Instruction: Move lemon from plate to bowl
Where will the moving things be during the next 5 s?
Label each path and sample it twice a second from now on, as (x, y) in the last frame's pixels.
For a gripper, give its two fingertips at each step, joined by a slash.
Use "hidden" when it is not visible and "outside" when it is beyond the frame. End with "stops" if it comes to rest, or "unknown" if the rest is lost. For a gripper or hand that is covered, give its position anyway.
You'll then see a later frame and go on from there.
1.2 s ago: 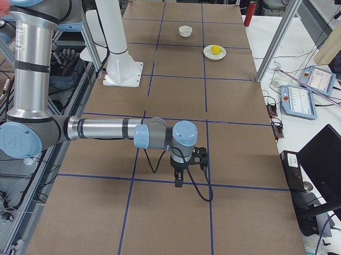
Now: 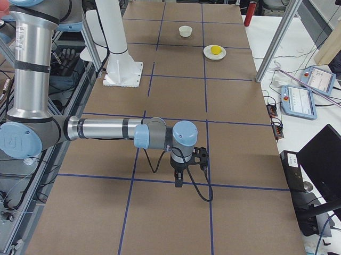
yellow lemon: (216, 50) (216, 50) (216, 50) (216, 50) (216, 50) (216, 48) (216, 47) (209, 40) (193, 27) (189, 26) (187, 26)
right gripper: outside (196, 12)/(198, 8) (201, 24)/(205, 20) (208, 37)/(212, 33) (213, 48)/(217, 44) (214, 49)/(217, 44) (214, 49)/(217, 45) (207, 43)/(210, 39) (191, 30)/(194, 27) (187, 30)/(190, 26) (184, 29)/(188, 26)

